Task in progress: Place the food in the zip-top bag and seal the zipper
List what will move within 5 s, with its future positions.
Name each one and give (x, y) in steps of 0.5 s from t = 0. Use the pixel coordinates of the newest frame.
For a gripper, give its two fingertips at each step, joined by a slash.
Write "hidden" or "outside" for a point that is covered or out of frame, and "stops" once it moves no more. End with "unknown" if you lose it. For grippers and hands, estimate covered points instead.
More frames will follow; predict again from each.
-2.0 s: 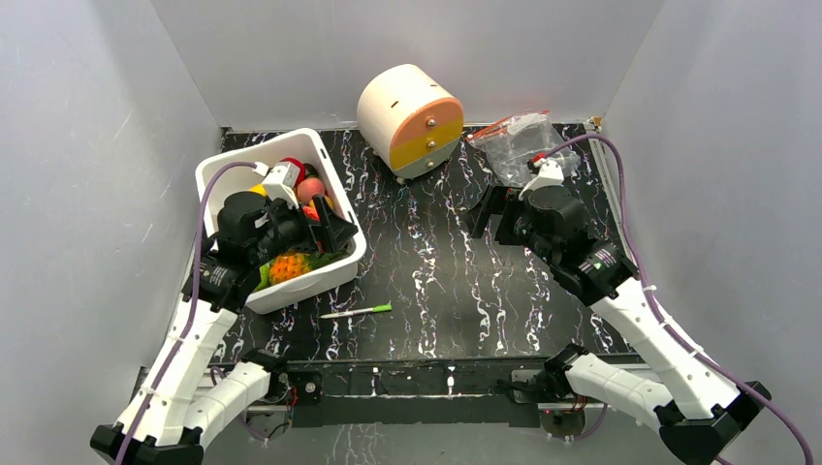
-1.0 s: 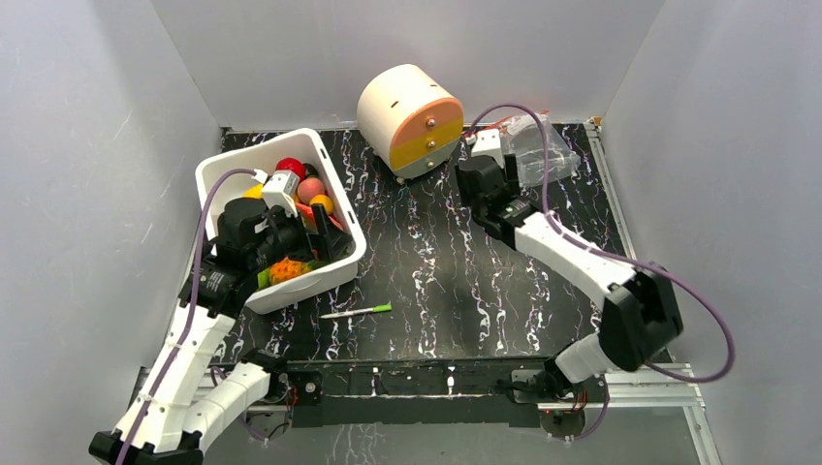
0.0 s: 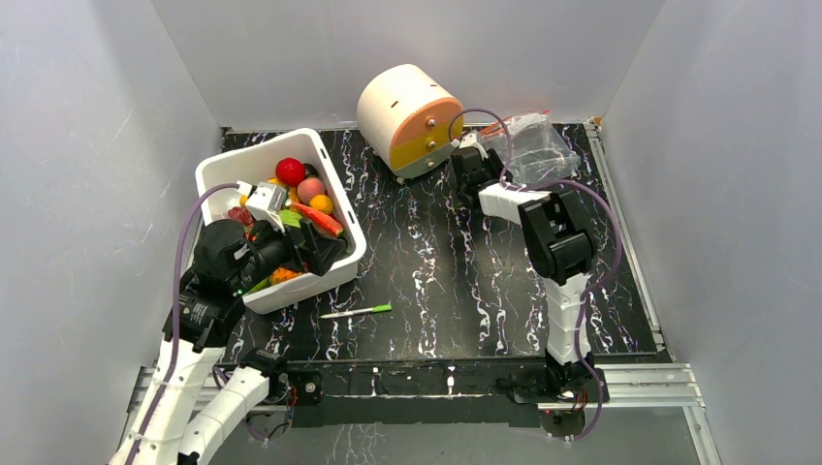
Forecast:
clear zip-top bag with orange zipper: (525, 149) (526, 149) (531, 156) (526, 178) (471, 204) (439, 226) (430, 232) (423, 236) (418, 214) (379, 219) (382, 231)
robot's left gripper: (312, 231)/(344, 241) (311, 232)/(343, 243) (311, 234)/(343, 245) (326, 236)/(353, 253) (349, 236)/(367, 263) (355, 224)/(373, 251) (361, 224)/(374, 252) (372, 246)/(372, 246) (372, 229)/(372, 229) (368, 210)/(368, 210) (376, 211)/(376, 211)
robot's right gripper: (499, 179)/(509, 174) (506, 175)/(511, 172) (509, 171)/(509, 171) (503, 177)/(503, 177) (498, 211)/(498, 211) (479, 224)/(479, 224) (469, 226)/(469, 226) (462, 225)/(462, 225) (471, 209)/(497, 205) (464, 204)/(483, 205) (402, 237)/(417, 234)

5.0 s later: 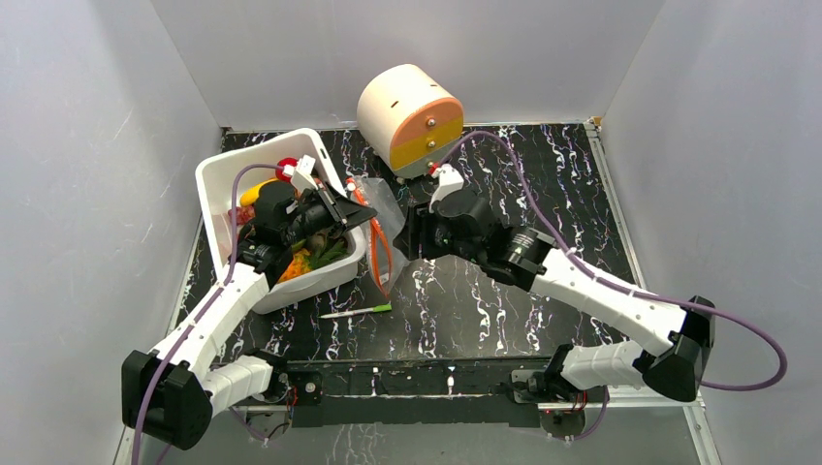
clear zip-top bag with orange zipper: (381, 231) (384, 234) (390, 242) (397, 244) (403, 239) (402, 240) (402, 245) (398, 242) (402, 241) (412, 236) (445, 222)
robot's left gripper: (377, 212)/(377, 212) (377, 214)/(377, 214) (377, 215)/(377, 215) (365, 218)/(378, 209) (364, 226)/(380, 217) (370, 224)/(383, 218) (376, 220)/(376, 220) (378, 219)/(378, 219) (371, 224)/(371, 224) (365, 216)/(376, 215) (332, 198)/(366, 197)
robot's right gripper: (397, 241)/(411, 237) (375, 250)/(391, 245) (389, 235)/(389, 235) (396, 228)/(396, 228) (401, 226)/(401, 226) (401, 227)/(401, 227) (405, 224)/(405, 224) (394, 228)/(400, 227) (425, 223)/(425, 223) (444, 218)/(444, 218) (472, 204)/(472, 204)

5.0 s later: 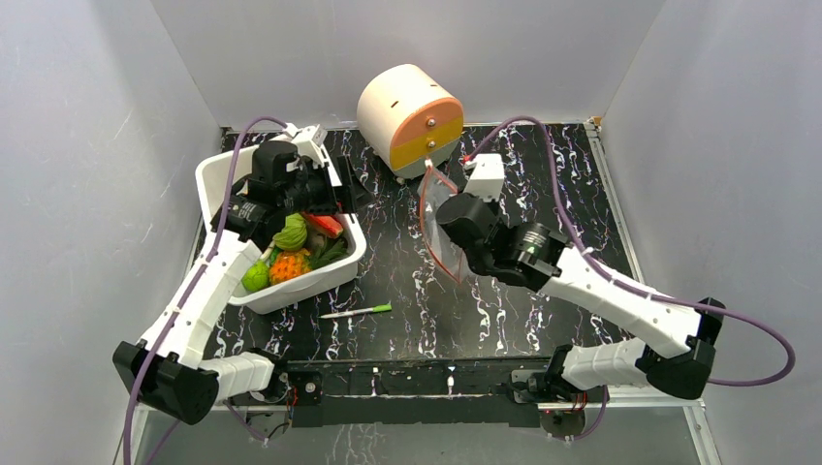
clear zip-top bag with orange zipper: (446, 222) (434, 235) (432, 238) (430, 238) (426, 235) (423, 232) (427, 214) (421, 212) (409, 219) (412, 224) (414, 238)
toy watermelon slice: (317, 220) (317, 220) (317, 220) (318, 217) (322, 208) (325, 199) (353, 211) (385, 234) (394, 242) (400, 248) (415, 258)
robot's left gripper: (342, 200)/(373, 198) (311, 200)/(345, 196) (300, 221)/(314, 212) (311, 222)/(320, 213) (322, 225)/(322, 224) (314, 206)/(314, 205) (334, 201)/(334, 200) (375, 233)/(375, 233) (393, 248)/(393, 248) stops
robot's right gripper: (463, 212)/(463, 212) (466, 211)/(466, 211) (448, 227)/(448, 227) (446, 229)/(446, 229) (446, 230)/(446, 230) (440, 228)/(440, 228) (434, 219)/(434, 219) (440, 195)/(440, 195) (425, 203)/(425, 203) (418, 210)/(418, 210) (408, 227)/(408, 227)

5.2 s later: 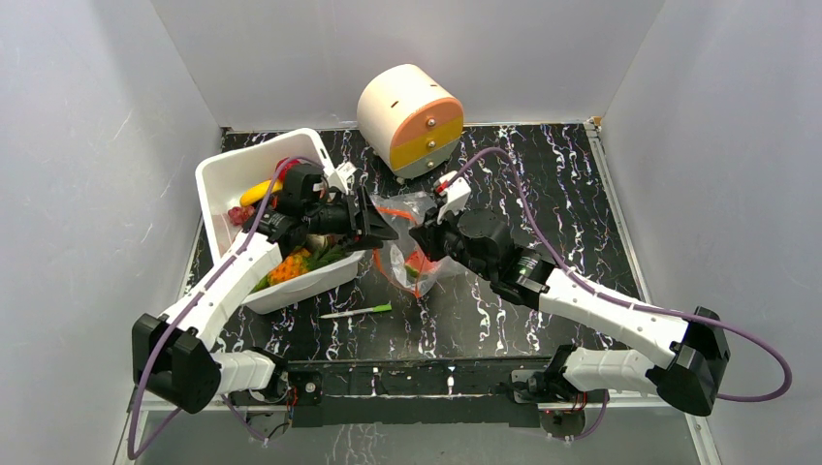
clear zip-top bag with orange zipper: (415, 243) (413, 239) (411, 235) (416, 230) (434, 235) (434, 250) stops
toy watermelon slice: (420, 261) (419, 258) (419, 256) (419, 252) (449, 264) (448, 278) stops
robot's left gripper: (385, 245)/(398, 238) (373, 232)/(390, 227) (379, 231)/(394, 227) (395, 219)/(395, 219) (412, 227)/(412, 227) (388, 237)/(405, 236) (349, 227)/(382, 227) (291, 224)/(328, 216) (266, 224)/(303, 214) (270, 226)/(305, 215) (277, 236)/(302, 229)
robot's right gripper: (410, 230)/(410, 230) (425, 227)/(425, 227) (425, 223)/(425, 223) (444, 216)/(444, 216) (452, 218)/(452, 218) (442, 238)/(442, 238) (442, 238)/(442, 238) (443, 238)/(443, 238) (443, 238)/(443, 238) stops

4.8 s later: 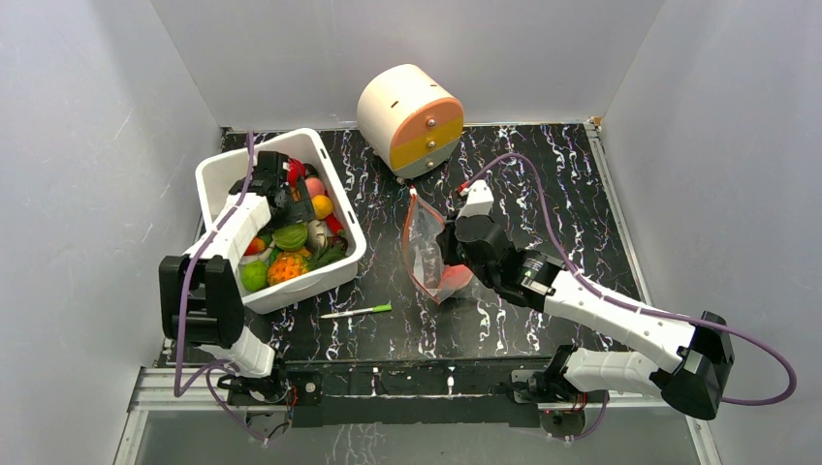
clear zip-top bag with orange zipper: (437, 252) (434, 251) (430, 244) (411, 238) (405, 236) (406, 240) (409, 244) (412, 248) (402, 239) (402, 237) (408, 243)
toy watermelon slice: (452, 279) (448, 278) (442, 272) (420, 262) (410, 261) (420, 266) (431, 269) (439, 270) (424, 264) stops
green toy cabbage: (290, 234) (290, 235) (303, 222) (337, 209) (379, 218) (388, 224) (384, 230) (380, 238) (381, 233) (384, 229) (400, 246)
robot's left gripper: (273, 231)/(307, 222) (277, 236)/(301, 229) (281, 227)/(304, 219) (305, 221)/(326, 214) (344, 212)/(354, 208) (384, 229)/(389, 227) (377, 233)/(388, 230) (371, 239)/(384, 236) (372, 241)/(387, 238) (370, 238)/(389, 233) (364, 229)/(386, 226)
robot's right gripper: (439, 237)/(439, 237) (437, 236)/(437, 236) (446, 230)/(446, 230) (438, 228)/(438, 228) (418, 225)/(418, 225) (412, 222)/(412, 222) (412, 224)/(412, 224) (405, 221)/(405, 221) (399, 223)/(399, 223) (403, 221)/(403, 221) (411, 219)/(411, 219)

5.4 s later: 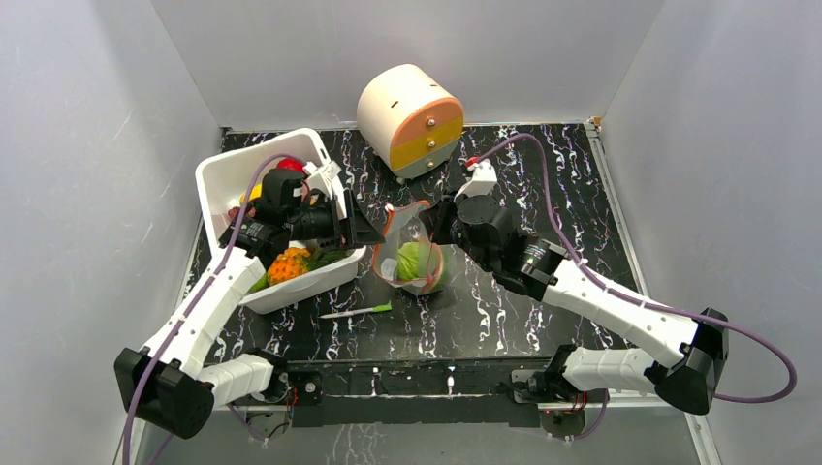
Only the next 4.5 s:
toy watermelon slice: (429, 267) (425, 279) (424, 282) (414, 274) (431, 271) (449, 275) stops
green toy cabbage: (415, 261) (413, 267) (414, 266) (409, 254) (425, 251) (436, 256) stops
robot's left gripper: (366, 245)/(384, 241) (384, 250)/(384, 250) (388, 238)/(388, 238) (392, 215)/(392, 215) (397, 218)/(397, 218) (389, 227)/(398, 223) (359, 217)/(385, 213) (320, 211)/(353, 208) (300, 208)/(323, 199) (306, 207)/(324, 198)
robot's right gripper: (421, 214)/(421, 214) (419, 219)/(419, 219) (438, 230)/(438, 230) (446, 223)/(446, 223) (454, 219)/(454, 219) (452, 223)/(452, 223) stops

